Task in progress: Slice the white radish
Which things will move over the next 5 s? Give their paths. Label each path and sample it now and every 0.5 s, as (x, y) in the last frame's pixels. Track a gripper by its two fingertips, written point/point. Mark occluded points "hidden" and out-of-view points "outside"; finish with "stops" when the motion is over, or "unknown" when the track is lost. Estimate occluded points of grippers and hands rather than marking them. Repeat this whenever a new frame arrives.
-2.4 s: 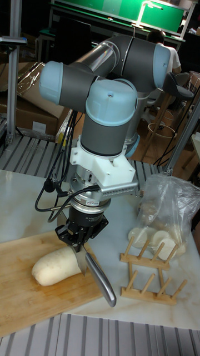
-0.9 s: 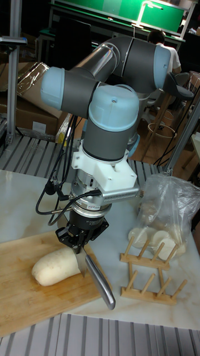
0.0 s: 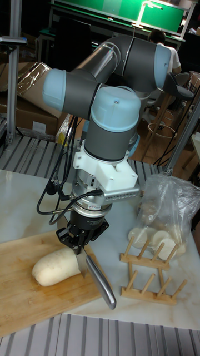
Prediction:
steel cleaver: (83, 261) (83, 261) (83, 260) (83, 261) (83, 262) (82, 264) (82, 265) (82, 267) (85, 266) (90, 262) (91, 262)
white radish: (61, 266) (61, 266) (61, 266) (61, 266) (60, 268) (59, 269) (58, 271) (57, 273) (60, 272) (66, 268) (68, 268)
black two-finger gripper: (77, 254)/(80, 253) (77, 254)/(80, 253) (77, 254)/(80, 253) (77, 255)/(79, 254) (76, 257)/(79, 256) (76, 259)/(79, 258) (76, 260)/(78, 259) (75, 262)/(78, 261) (78, 261)/(81, 260) (84, 257)/(86, 256) (85, 257)/(88, 256)

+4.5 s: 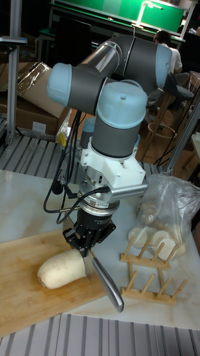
steel cleaver: (90, 262) (91, 262) (92, 263) (93, 263) (93, 264) (94, 265) (95, 265) (97, 264) (98, 263) (99, 262) (97, 261)
white radish: (66, 268) (68, 268) (70, 268) (70, 269) (71, 270) (72, 269) (73, 269) (74, 268) (75, 267) (75, 266) (74, 264)
black two-finger gripper: (84, 257)/(86, 256) (85, 257)/(88, 256) (86, 258)/(89, 257) (87, 258)/(89, 257) (87, 259)/(90, 258) (89, 259)/(91, 258) (90, 259)/(92, 258) (89, 259)/(94, 257) (88, 259)/(96, 256) (86, 258)/(96, 255) (81, 257)/(95, 253)

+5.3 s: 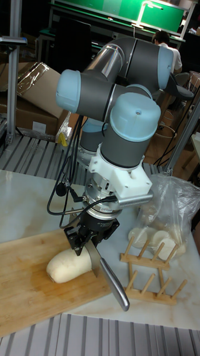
steel cleaver: (97, 260) (99, 268) (102, 276) (103, 280) (102, 280) (102, 280) (101, 279) (101, 278) (101, 278) (100, 275) (98, 270)
white radish: (73, 263) (75, 266) (77, 269) (78, 269) (78, 269) (77, 269) (77, 268) (77, 268) (77, 268) (76, 266) (73, 264)
black two-finger gripper: (78, 256)/(93, 252) (83, 254)/(97, 251) (88, 252)/(100, 250) (92, 253)/(102, 251) (96, 254)/(102, 253) (97, 255)/(101, 253) (96, 253)/(100, 252) (96, 252)/(99, 251) (95, 252)/(99, 251) (93, 250)/(97, 249) (87, 246)/(92, 245)

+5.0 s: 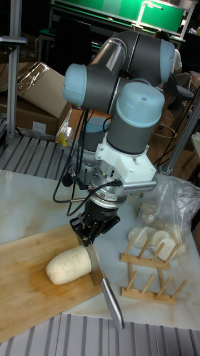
steel cleaver: (98, 270) (99, 270) (99, 270) (99, 270) (99, 270) (99, 270) (98, 270) (97, 270) (95, 271) (94, 267) (93, 262)
white radish: (73, 264) (73, 264) (73, 264) (73, 264) (73, 264) (73, 264) (73, 264) (72, 263) (71, 262) (70, 261) (69, 260)
black two-finger gripper: (87, 246)/(92, 245) (87, 246)/(93, 244) (87, 246)/(96, 244) (87, 245)/(98, 243) (87, 246)/(97, 245) (88, 246)/(96, 246) (88, 246)/(95, 246) (89, 244)/(94, 244) (89, 242)/(93, 242) (87, 239)/(90, 239) (83, 235)/(87, 235)

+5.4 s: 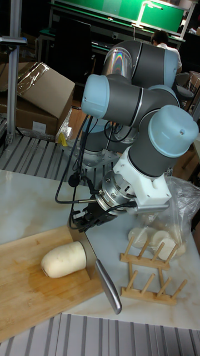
steel cleaver: (92, 258) (92, 260) (92, 261) (92, 262) (92, 263) (92, 264) (92, 266) (92, 267) (93, 269) (93, 270) (93, 270)
white radish: (68, 259) (68, 260) (68, 261) (69, 262) (69, 262) (69, 263) (69, 263) stops
black two-finger gripper: (81, 232)/(84, 232) (80, 234)/(84, 234) (80, 236)/(84, 235) (80, 237)/(84, 236) (80, 238)/(84, 237) (80, 239)/(84, 238) (81, 240)/(84, 239) (81, 241)/(85, 240) (82, 243)/(86, 242) (82, 244)/(85, 243) (81, 245)/(85, 244)

